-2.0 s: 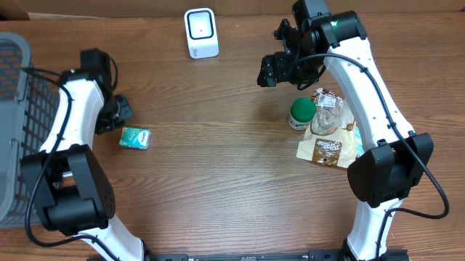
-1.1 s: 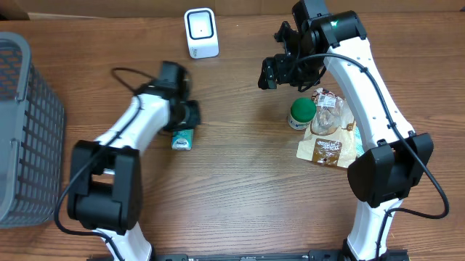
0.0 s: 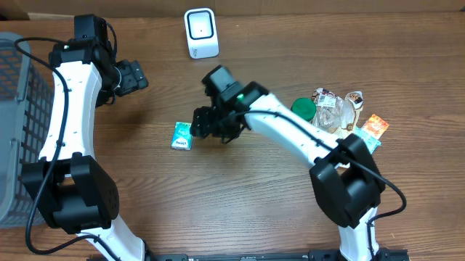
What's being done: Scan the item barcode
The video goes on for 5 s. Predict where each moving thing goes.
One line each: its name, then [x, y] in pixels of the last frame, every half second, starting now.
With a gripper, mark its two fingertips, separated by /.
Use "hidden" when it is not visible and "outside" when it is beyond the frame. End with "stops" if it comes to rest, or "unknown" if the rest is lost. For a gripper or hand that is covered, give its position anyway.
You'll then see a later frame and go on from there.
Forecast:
small teal tissue pack: [182, 136] [182, 136] [183, 136] [185, 136] [190, 133] [216, 83] [231, 74] [238, 54] [245, 34] [231, 16] [201, 11]
robot's left gripper: [111, 98]/[143, 84] [109, 98]/[143, 84] [97, 97]/[132, 85] stops
robot's right gripper: [193, 133]/[215, 134] [179, 142]/[204, 142] [180, 142]/[199, 142] [186, 145]/[189, 145] [196, 139]/[196, 139] [224, 97]/[224, 97] [237, 89]/[237, 89] [236, 90]/[236, 90] [243, 107]/[243, 107] [232, 7]/[232, 7] [213, 20]/[213, 20]

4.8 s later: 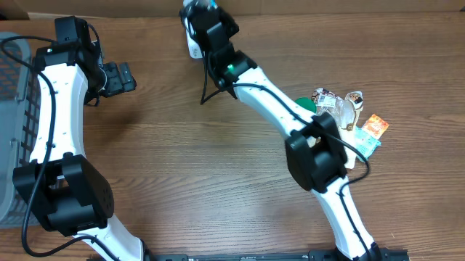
small teal tissue pack: [203, 7] [198, 17] [198, 18] [199, 15] [218, 23] [277, 35] [337, 48] [363, 71] [340, 108] [330, 125] [330, 125]
robot's right gripper: [214, 11]/[214, 11] [208, 25]/[208, 24] [215, 20]/[215, 20] [210, 16]/[210, 16] [206, 18]/[206, 18] [208, 14]/[209, 14] [288, 46]/[288, 46] [377, 99]/[378, 99] [338, 120]/[341, 121] [335, 130]/[346, 133] [348, 119]/[392, 131]

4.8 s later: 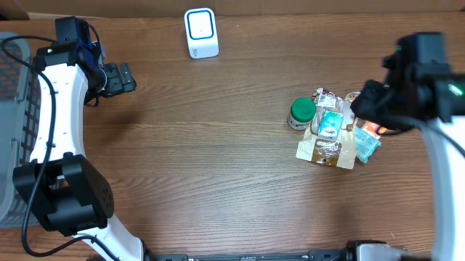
robot's left gripper: [95, 97]/[130, 86] [95, 97]/[130, 86] [95, 97]/[130, 86] [95, 97]/[130, 86] [95, 97]/[130, 86] [95, 97]/[130, 86] [95, 97]/[130, 86] [95, 97]/[130, 86] [90, 91]/[127, 80] [95, 70]/[143, 66] [93, 114]/[141, 111]
robot's right gripper: [352, 112]/[365, 117] [353, 133]/[399, 143] [354, 117]/[403, 119] [338, 128]/[382, 123] [322, 147]/[361, 138] [316, 154]/[353, 145] stops

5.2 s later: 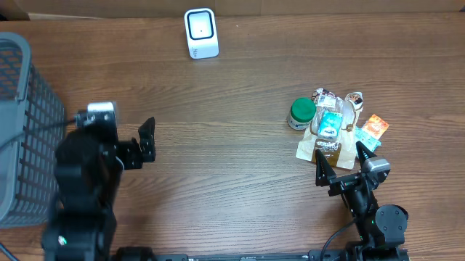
robot's left gripper: [100, 124]/[145, 121] [122, 134]/[165, 138] [131, 147]/[170, 153] stops

